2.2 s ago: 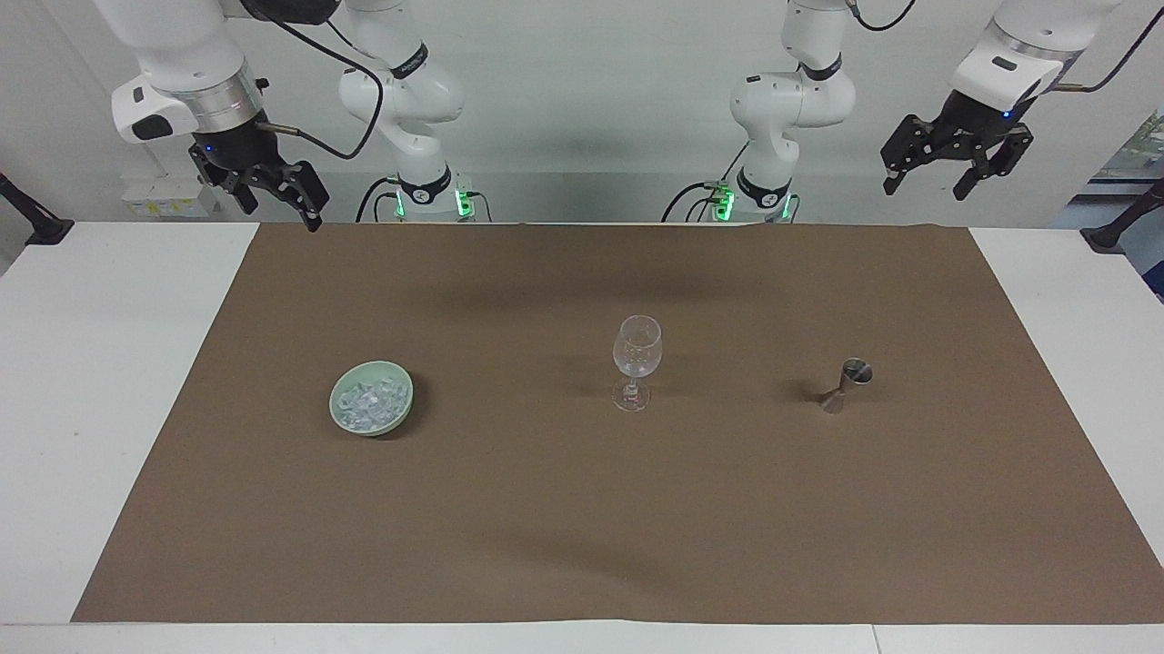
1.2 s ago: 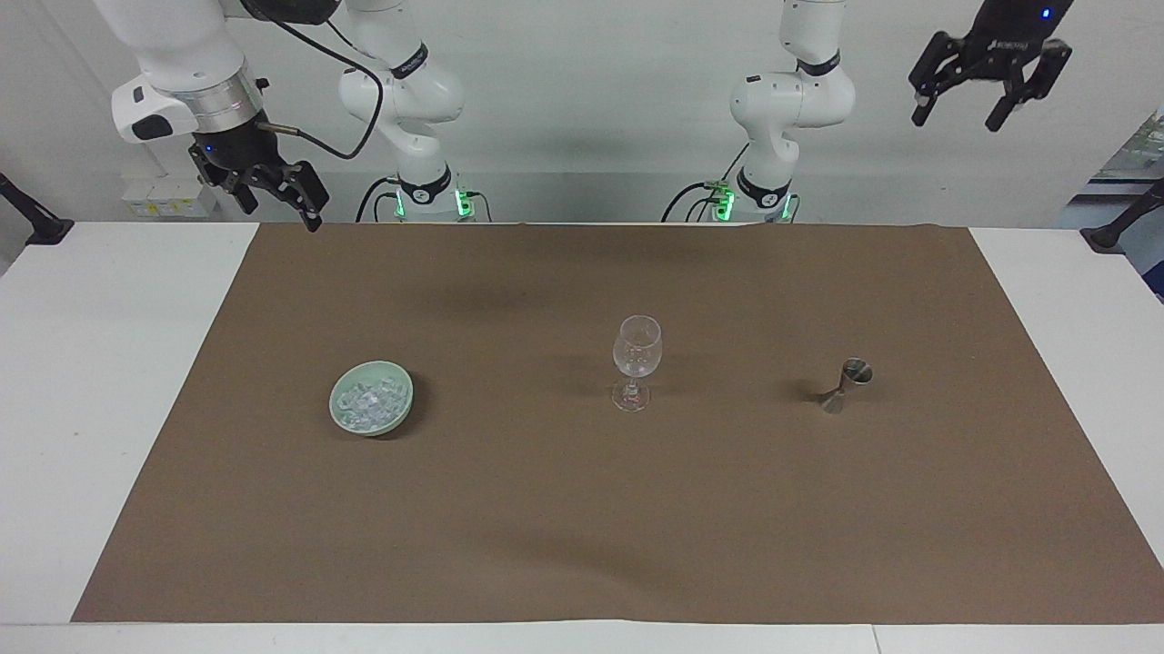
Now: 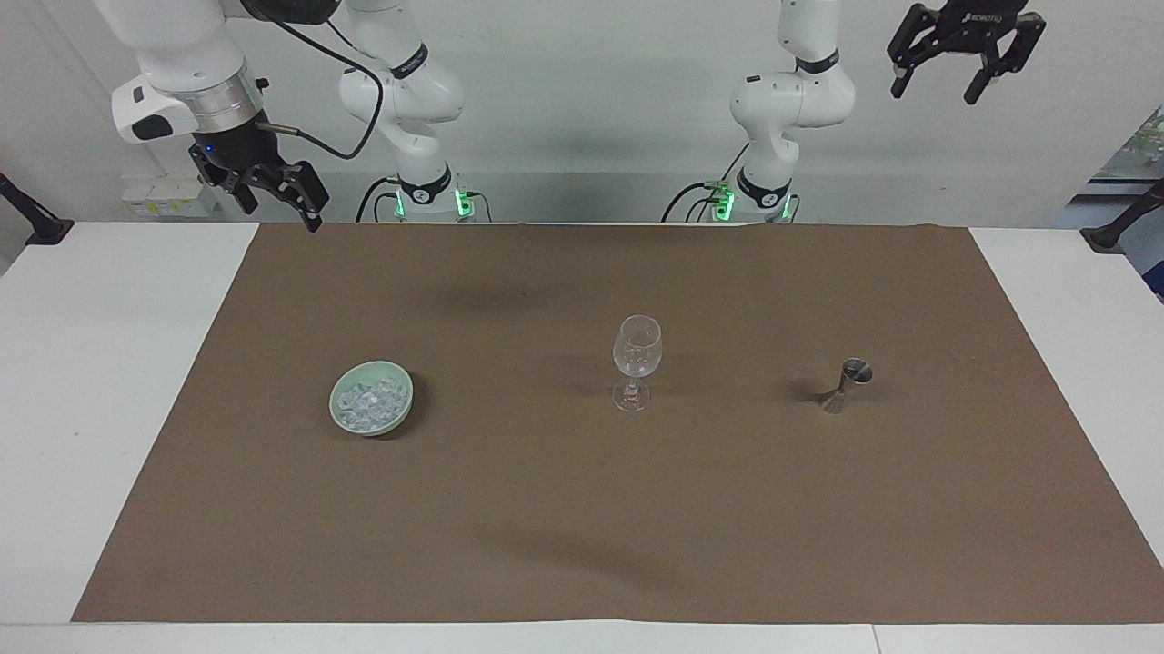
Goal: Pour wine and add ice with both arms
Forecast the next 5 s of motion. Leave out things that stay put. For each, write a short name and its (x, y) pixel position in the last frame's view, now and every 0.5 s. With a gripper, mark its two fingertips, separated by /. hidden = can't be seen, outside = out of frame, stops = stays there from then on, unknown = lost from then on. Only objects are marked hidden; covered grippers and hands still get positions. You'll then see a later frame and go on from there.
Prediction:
robot's left gripper: (892, 156)/(959, 162) (873, 244)/(935, 251) (887, 260)/(943, 264) (907, 269)/(953, 258) (908, 283)/(920, 251) (954, 293)/(936, 252) (941, 356)/(917, 310) (933, 391)/(906, 345) (884, 409)/(860, 364) (863, 419)/(839, 377) (862, 421)/(837, 378)

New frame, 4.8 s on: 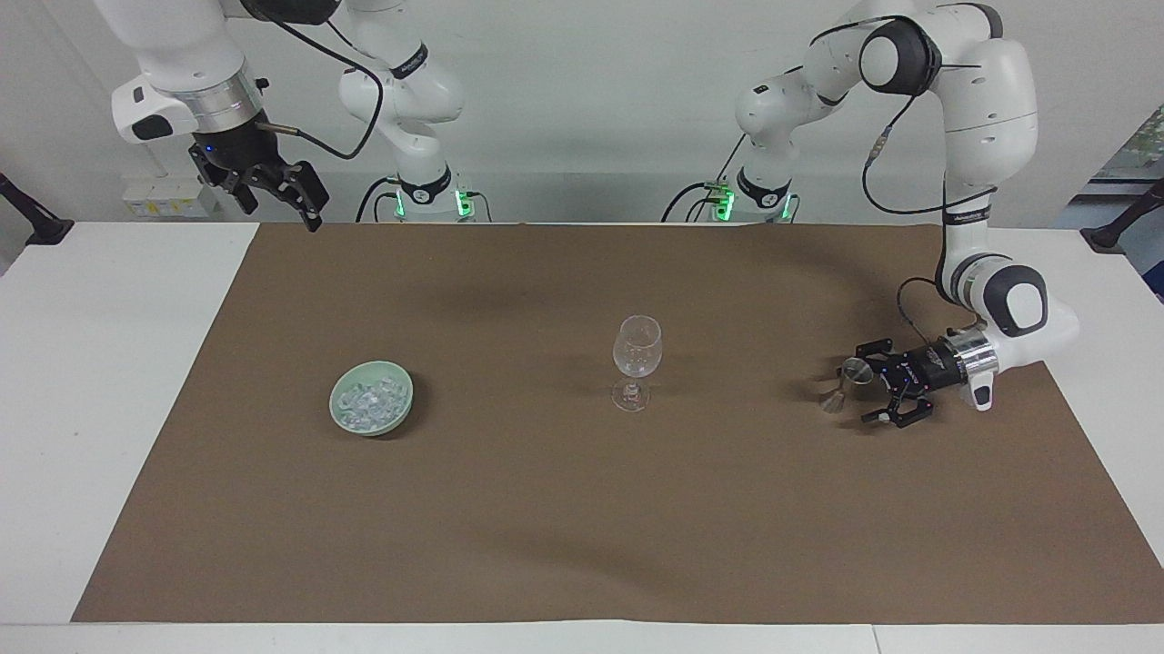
metal jigger: (844, 385) (844, 385) (844, 385) (844, 385) (844, 386) (849, 388) (849, 378) (814, 357) (767, 341) (732, 339) (705, 331)
robot's left gripper: (863, 421)/(838, 378) (859, 419)/(835, 376) (851, 414)/(832, 379) (846, 409)/(833, 385) (845, 403)/(837, 389) (844, 400)/(839, 390) (851, 390)/(845, 380) (809, 372)/(804, 360) (761, 356)/(757, 344) (710, 352)/(707, 340) (692, 343)/(690, 332)

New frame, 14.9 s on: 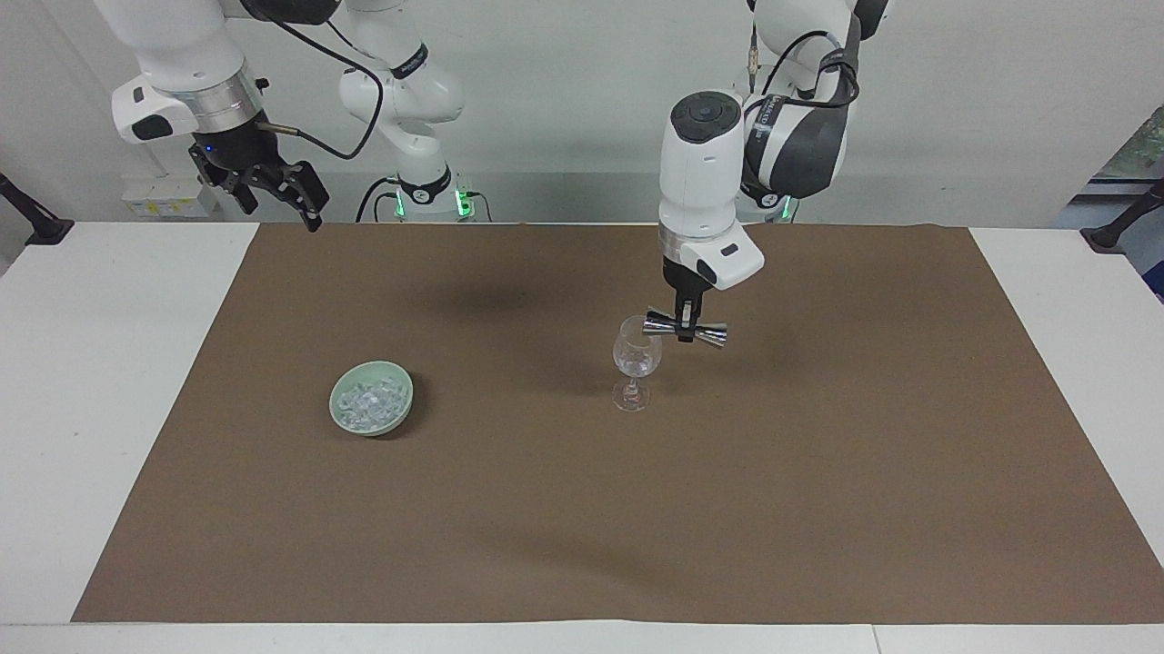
metal jigger: (684, 329) (689, 327) (737, 331) (813, 339) (875, 366) (884, 383) (866, 385) (858, 387) (849, 391) stops
robot's left gripper: (685, 340)/(687, 330) (687, 339)/(687, 328) (738, 342)/(736, 330) (811, 354)/(807, 341) (866, 380)/(859, 368) (874, 399)/(867, 387) (855, 404)/(848, 393) (850, 405)/(843, 394) (844, 406)/(837, 396) stops
robot's right gripper: (254, 209)/(314, 226) (254, 209)/(314, 226) (254, 209)/(314, 226) (257, 209)/(317, 226) (256, 218)/(318, 232) (261, 237)/(322, 250) (279, 282)/(339, 292) (300, 344)/(357, 351) (317, 380)/(370, 386) (338, 395)/(385, 401) (345, 397)/(386, 401)

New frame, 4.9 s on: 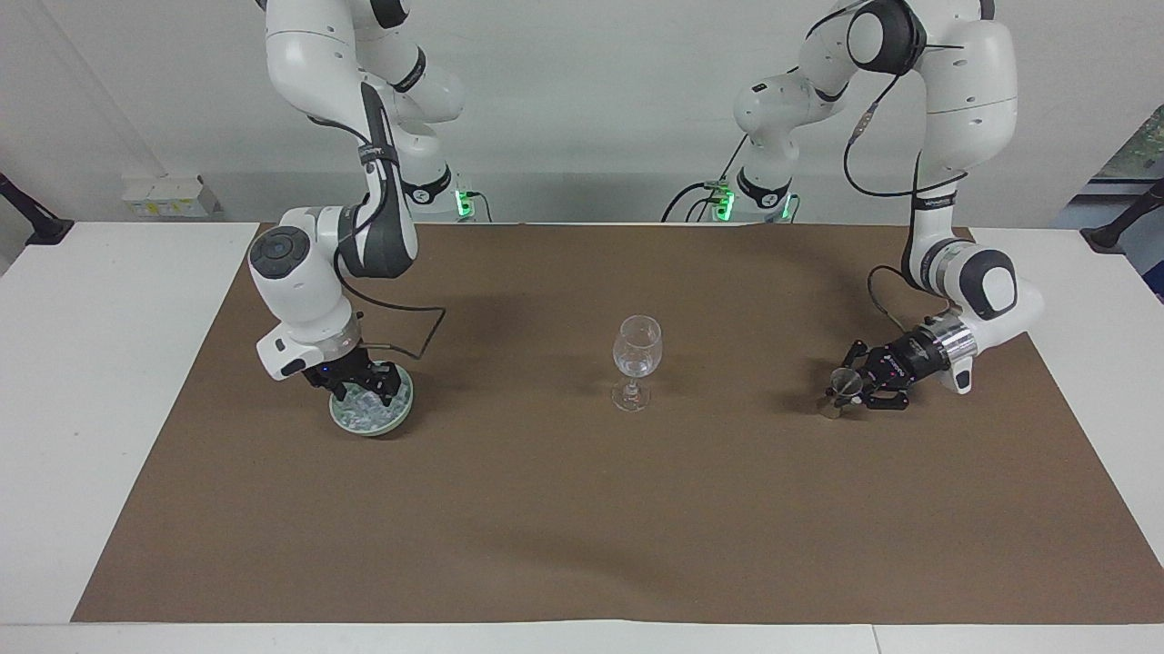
clear ice cube: (367, 403) (367, 403) (366, 403) (364, 402) (355, 393) (340, 371) (330, 350) (335, 342) (386, 331) (471, 317) (548, 319)
robot's left gripper: (837, 406)/(829, 396) (837, 406)/(828, 395) (852, 411)/(829, 378) (884, 401)/(857, 359) (943, 383)/(923, 343) (948, 360)/(954, 332) (935, 324)/(973, 313) (914, 295)/(969, 293) (898, 250)/(958, 253) (893, 230)/(955, 233) (886, 234)/(950, 235)
robot's right gripper: (344, 396)/(387, 401) (351, 399)/(382, 402) (361, 400)/(374, 402) (360, 401)/(373, 402) (352, 396)/(366, 397) (334, 368)/(349, 370) (324, 344)/(339, 346) (324, 342)/(339, 343) (383, 331)/(399, 332) (464, 318)/(480, 318) (541, 323)/(557, 323)

